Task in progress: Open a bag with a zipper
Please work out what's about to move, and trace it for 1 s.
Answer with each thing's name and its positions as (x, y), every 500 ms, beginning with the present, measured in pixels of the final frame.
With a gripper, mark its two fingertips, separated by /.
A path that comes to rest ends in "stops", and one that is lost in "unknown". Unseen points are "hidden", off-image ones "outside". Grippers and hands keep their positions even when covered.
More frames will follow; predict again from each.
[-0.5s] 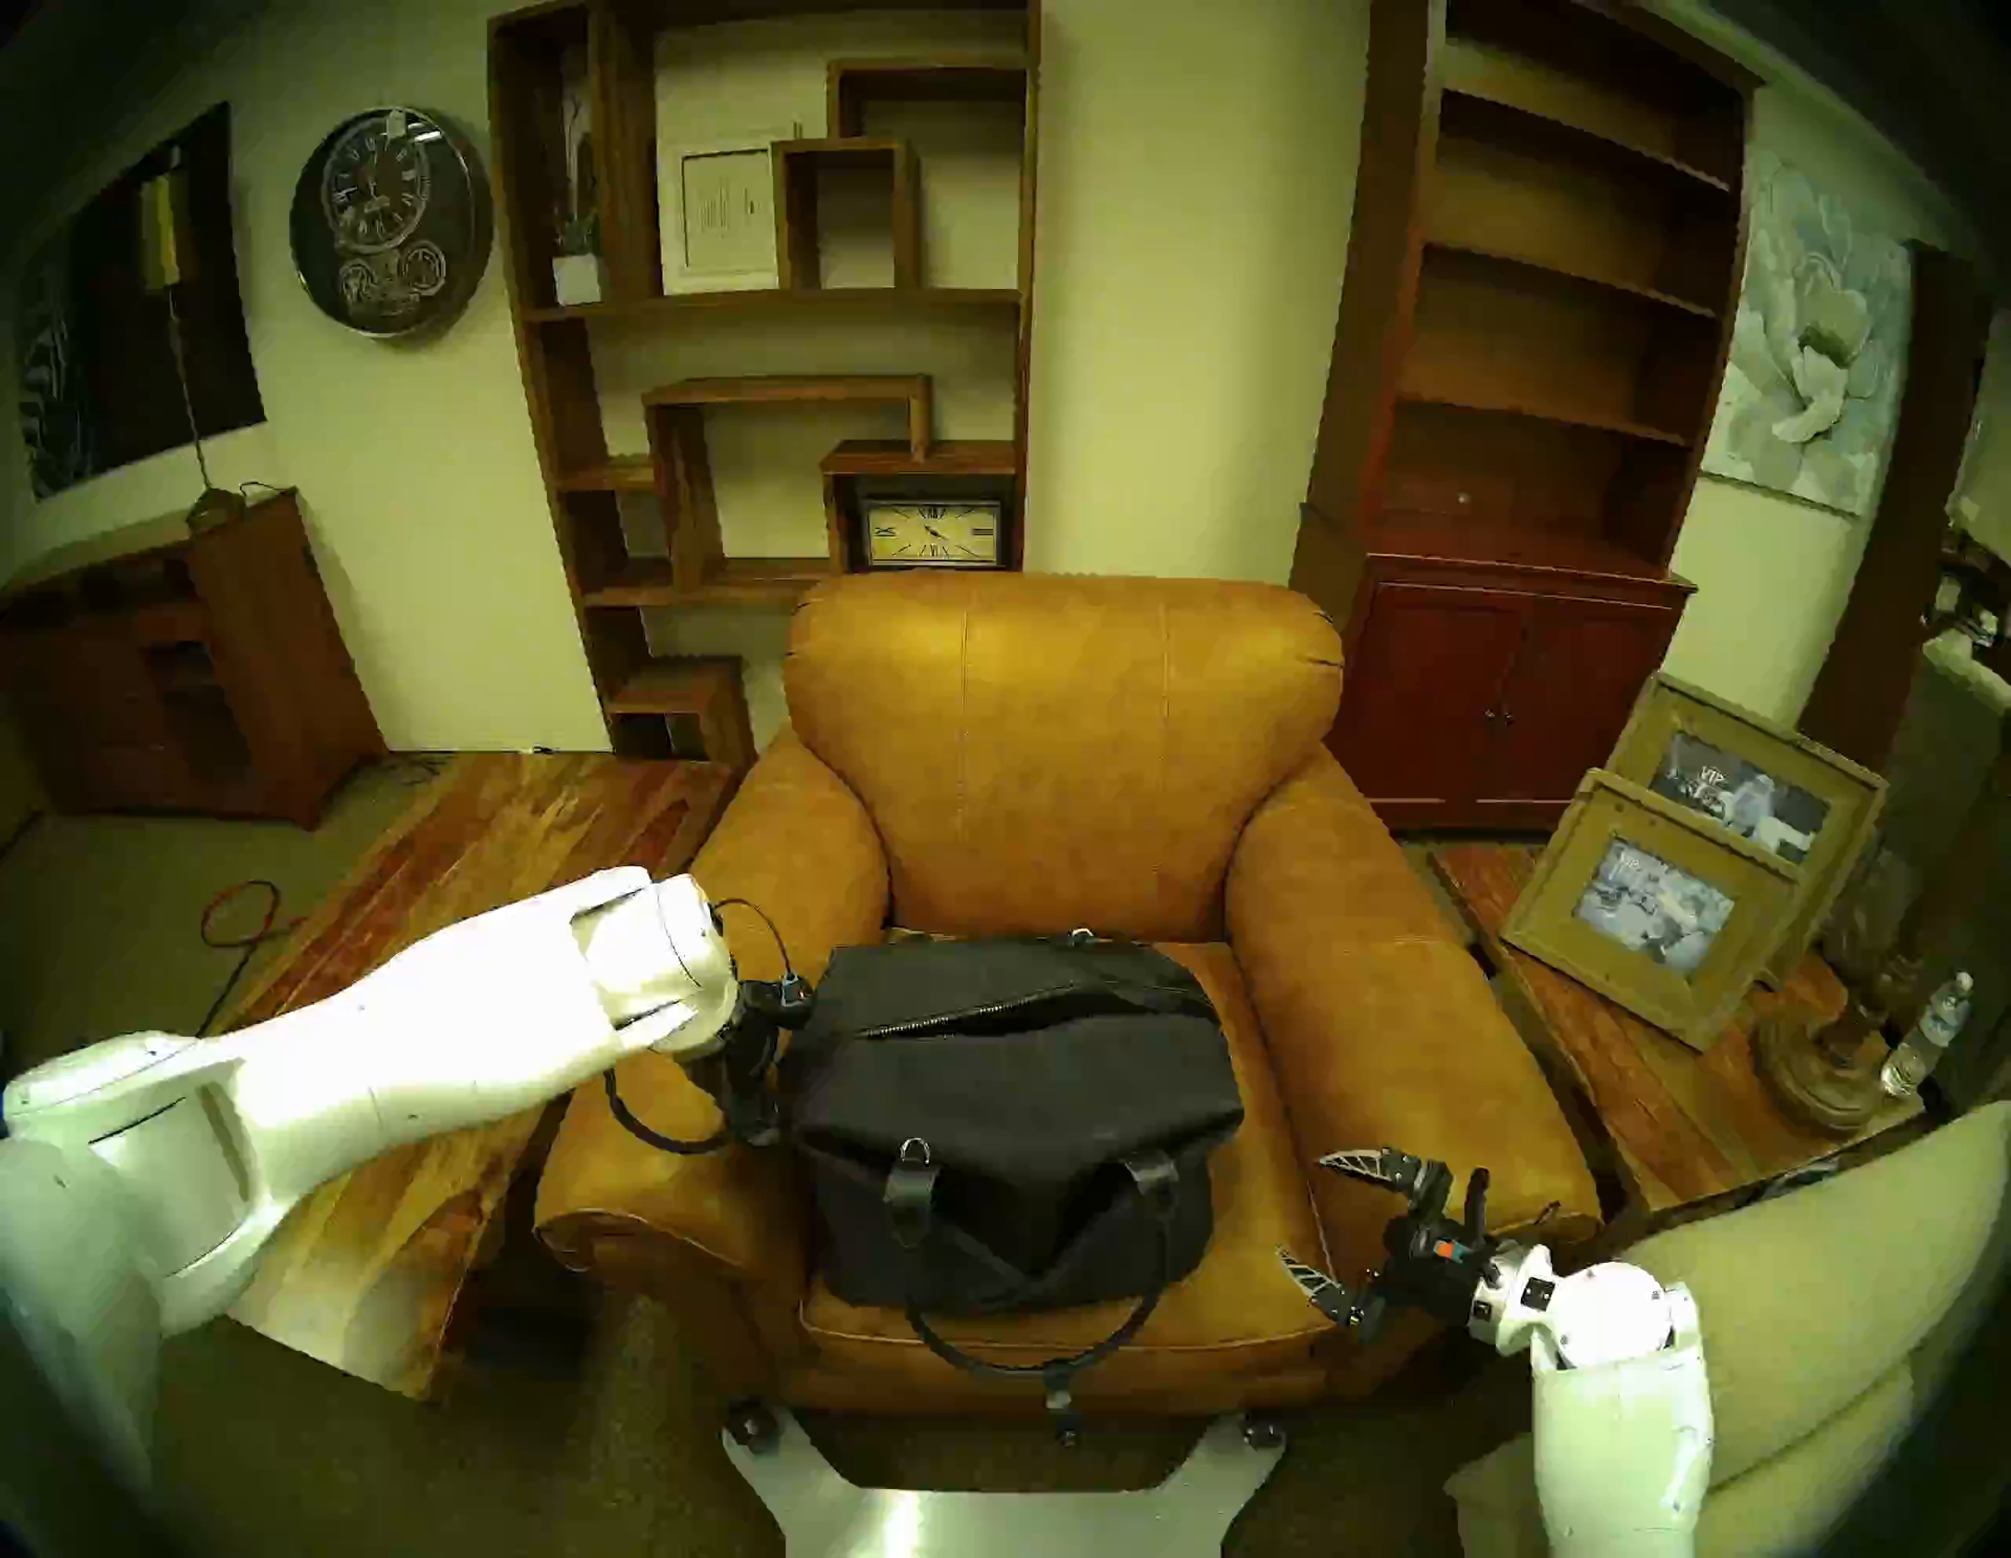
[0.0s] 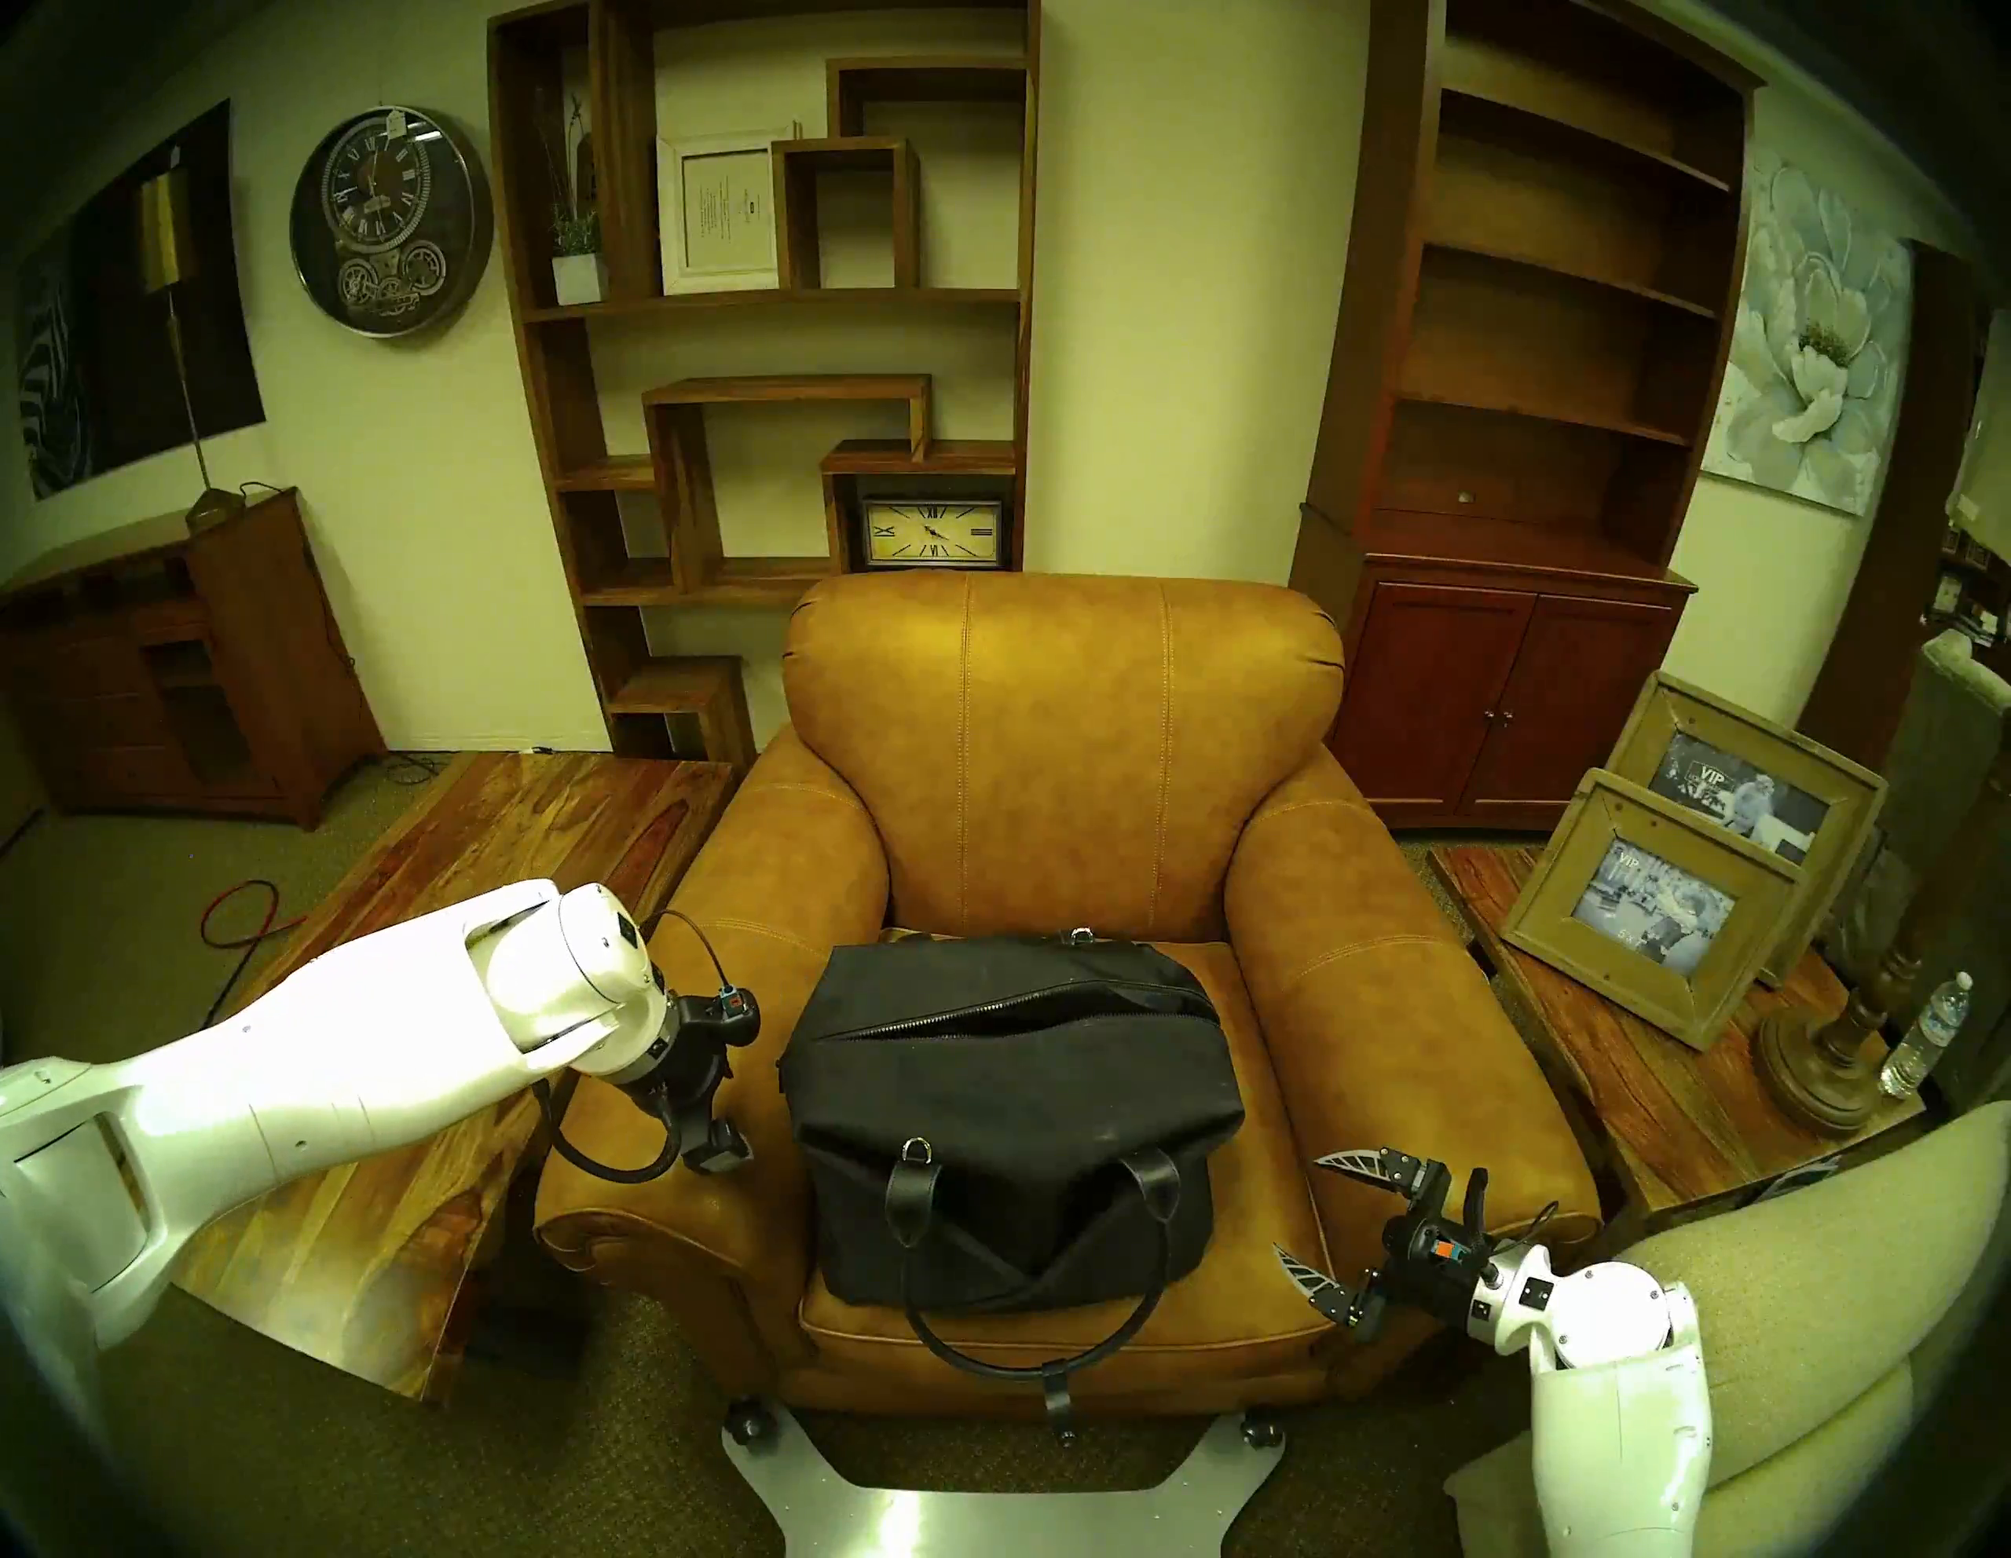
robot's left gripper: (728, 1073)/(749, 1149) (740, 1158)/(758, 1239) (773, 1176)/(792, 1258)
robot's right gripper: (1312, 1163)/(1273, 1246) (1242, 1126)/(1204, 1214) (1205, 1135)/(1168, 1230)

